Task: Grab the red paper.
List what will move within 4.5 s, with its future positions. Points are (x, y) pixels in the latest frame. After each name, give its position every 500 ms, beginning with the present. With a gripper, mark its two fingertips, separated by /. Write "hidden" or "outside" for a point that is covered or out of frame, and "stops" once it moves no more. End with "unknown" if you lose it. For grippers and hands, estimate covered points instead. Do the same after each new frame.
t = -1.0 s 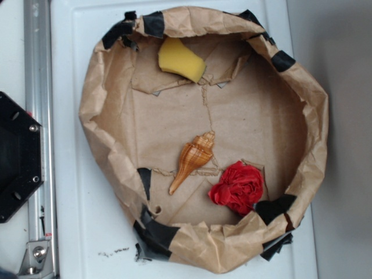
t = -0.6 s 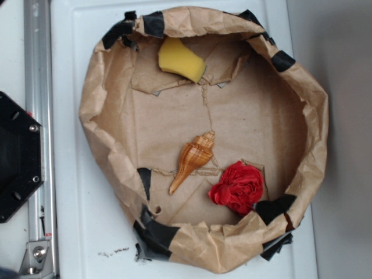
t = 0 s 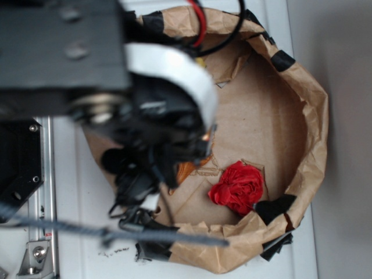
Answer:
crumpled red paper: (237, 188) (237, 188) (236, 187) (233, 184) (230, 181) (230, 181) (230, 181) (226, 179) (223, 176) (218, 173)
black robot gripper: (152, 154)/(170, 99) (211, 169)/(225, 121) (227, 200)/(238, 157) (228, 192)/(238, 150) (230, 183)/(237, 142) (224, 138)/(235, 86) (226, 160)/(239, 110) (235, 180)/(247, 137) (245, 201)/(255, 163) (239, 198)/(250, 154)

